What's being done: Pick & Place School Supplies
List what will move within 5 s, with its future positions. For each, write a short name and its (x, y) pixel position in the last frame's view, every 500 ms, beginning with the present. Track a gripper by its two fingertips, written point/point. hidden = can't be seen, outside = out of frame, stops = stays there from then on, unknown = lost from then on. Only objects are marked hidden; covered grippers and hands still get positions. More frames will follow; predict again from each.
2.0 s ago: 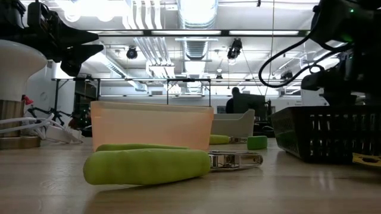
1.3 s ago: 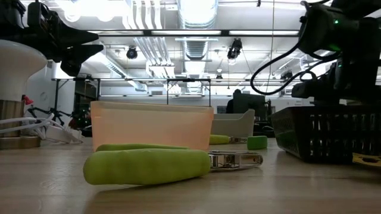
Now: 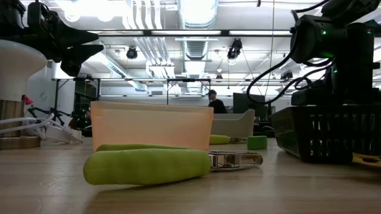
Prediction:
small green eraser: hidden hidden hidden (296, 79) (255, 77) (224, 76) hidden hidden hidden hidden hidden
robot's right gripper: (342, 146)/(361, 146) (349, 146)/(356, 146) (345, 138)/(352, 138) (298, 84)/(304, 85) (239, 55)/(242, 59) (210, 88)/(214, 91) (204, 117)/(209, 119) (202, 106)/(208, 109) (224, 70)/(226, 74) (244, 64)/(247, 71) (262, 85)/(270, 92)

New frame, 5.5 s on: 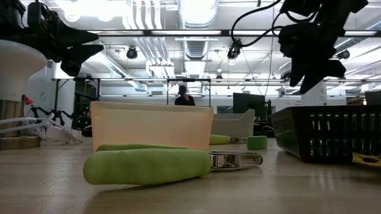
robot's right gripper: (293, 87)/(302, 93) (312, 102)/(321, 108) (309, 111)/(316, 118) (313, 122)/(309, 127) (324, 138)/(316, 143) (335, 144)/(326, 147) (316, 133)/(307, 136) (317, 147)/(308, 148) (339, 146)/(330, 146) (326, 124)/(323, 125) (346, 126)/(348, 131)

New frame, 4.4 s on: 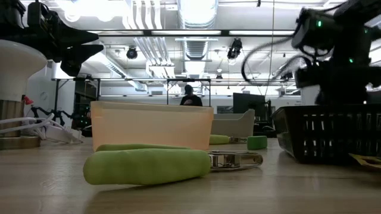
robot's right gripper: (334, 133)/(330, 135) (340, 120)/(341, 126) (351, 137)/(356, 139) (350, 142)/(356, 144) (350, 144)/(355, 146) (353, 146)/(358, 147) (353, 147)/(358, 147) (359, 148)/(362, 146) stops

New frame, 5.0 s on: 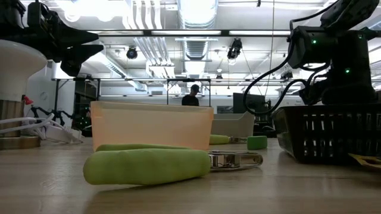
robot's right gripper: (357, 148)/(359, 147) (357, 148)/(359, 147) (357, 147)/(359, 146) (334, 123)/(335, 122) (279, 64)/(280, 66) (236, 41)/(237, 44) (216, 94)/(218, 96) (210, 116)/(213, 119) (208, 79)/(210, 83) (230, 50)/(228, 54) (255, 69)/(247, 70)

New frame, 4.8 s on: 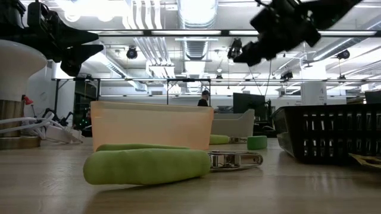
green block eraser: (257, 143) (257, 143) (257, 143) (257, 143) (257, 143) (257, 143) (257, 143) (256, 143) (254, 141) (246, 133) (228, 105)
robot's right gripper: (239, 58)/(234, 60) (257, 80)/(249, 82) (259, 107)/(250, 109) (264, 123)/(253, 124) (264, 134)/(252, 134) (267, 143)/(255, 143) (266, 143)/(256, 143) (264, 143)/(259, 143) (263, 143)/(260, 143) (256, 137)/(253, 137) (235, 101)/(233, 101)

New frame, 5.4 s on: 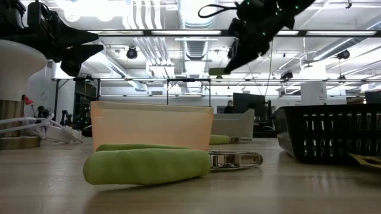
robot's right gripper: (225, 72)/(225, 72) (221, 92)/(221, 93) (220, 121)/(220, 122) (217, 115)/(219, 117) (223, 54)/(221, 58) (241, 49)/(237, 55) (248, 51)/(242, 60) (260, 69)/(252, 76) (249, 76)/(245, 81) (238, 109)/(233, 114) (238, 122)/(233, 123)

